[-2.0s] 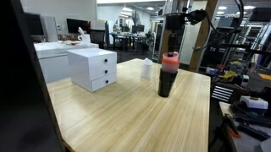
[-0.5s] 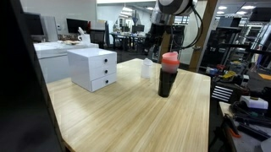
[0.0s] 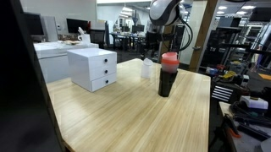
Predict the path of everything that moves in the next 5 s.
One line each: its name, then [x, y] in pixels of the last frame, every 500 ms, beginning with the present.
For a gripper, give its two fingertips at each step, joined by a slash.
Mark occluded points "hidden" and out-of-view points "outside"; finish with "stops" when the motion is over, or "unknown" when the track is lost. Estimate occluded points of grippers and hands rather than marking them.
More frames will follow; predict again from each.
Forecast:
white plastic mug: [147, 68] [147, 68] [147, 68] [148, 68] [148, 68] [149, 68] [151, 68] stops
black robot gripper: [142, 59]/[156, 60] [144, 60]/[157, 60] [144, 60]/[158, 60] [145, 61]/[158, 60] [145, 61]/[158, 61] [146, 61]/[158, 61] [148, 62]/[159, 61] [149, 61]/[160, 60] [151, 60]/[161, 59] [152, 63]/[161, 61] [152, 64]/[160, 64]

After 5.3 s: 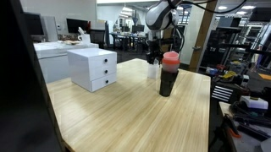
white plastic mug: [153, 69] [152, 69] [152, 67] [153, 62] [159, 67] [161, 68] [163, 67] hidden hidden hidden hidden
black robot gripper: [151, 65]/[160, 65] [152, 64]/[155, 64] [152, 62]/[154, 61] [153, 57]/[155, 56] [158, 61]/[160, 61] [161, 63]/[164, 62] [163, 61]/[165, 61] [169, 68]/[171, 67] [171, 69]/[173, 68] [171, 67]/[173, 66] [172, 65]/[174, 65]

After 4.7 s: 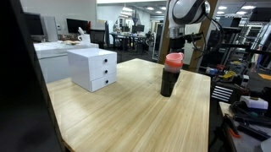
white plastic mug: hidden hidden hidden hidden hidden [166, 40] [171, 37] [177, 37] [182, 39] [183, 43] [179, 48]
black robot gripper: [171, 66]/[174, 66] [172, 65]/[174, 64] [173, 63]/[175, 62] [175, 56]/[177, 55] [172, 45]/[174, 45] [169, 35]/[171, 35] [173, 31]/[175, 30] [179, 30]/[181, 29] [182, 32]/[184, 31] [183, 35]/[185, 35] [177, 41]/[179, 40]

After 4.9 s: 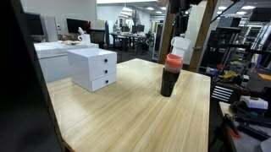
white plastic mug: [180, 48] [176, 49] [176, 52] [179, 55] [177, 55] [174, 55] stops
black robot gripper: [178, 40]/[180, 40] [176, 42]/[178, 41] [176, 44]/[178, 44] [176, 47]/[178, 47] [175, 48]/[177, 47] [173, 48]/[176, 47] [174, 49]/[176, 48] [175, 50]/[178, 49] [174, 51]/[176, 50] stops

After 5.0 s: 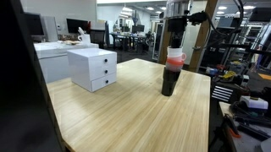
white plastic mug: [174, 56] [174, 54] [174, 53] [173, 50] [171, 43] [169, 36] [169, 33] [171, 32] [181, 40] [185, 50] [186, 60]
pink plastic mug: [175, 61] [175, 60] [174, 60] [173, 56] [171, 50] [169, 43] [169, 40] [171, 39] [180, 45] [184, 55] [185, 65]
red plastic cup: [174, 69] [174, 69] [173, 69] [172, 66] [170, 59] [167, 52] [167, 48] [169, 47] [179, 52] [183, 60] [185, 70]
black robot gripper: [174, 52]/[176, 51] [174, 50]/[176, 49] [174, 49]/[176, 48] [173, 45]/[175, 45] [171, 38]/[174, 38] [170, 31]/[172, 31] [170, 28]/[172, 27] [172, 27]/[174, 27] [183, 36]/[185, 36] [186, 46]/[188, 46] [186, 56]/[188, 56]

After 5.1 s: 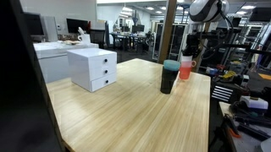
white plastic mug: [186, 62] [183, 63] [182, 66] stops
black robot gripper: [186, 59]/[188, 59] [183, 60]/[185, 60] [180, 59]/[188, 62] [180, 51]/[190, 55] [174, 53]/[186, 56] [170, 57]/[183, 59] [172, 64]/[183, 66] [172, 67]/[181, 69] [170, 68]/[179, 70] [168, 69]/[177, 72] [166, 70]/[175, 73]

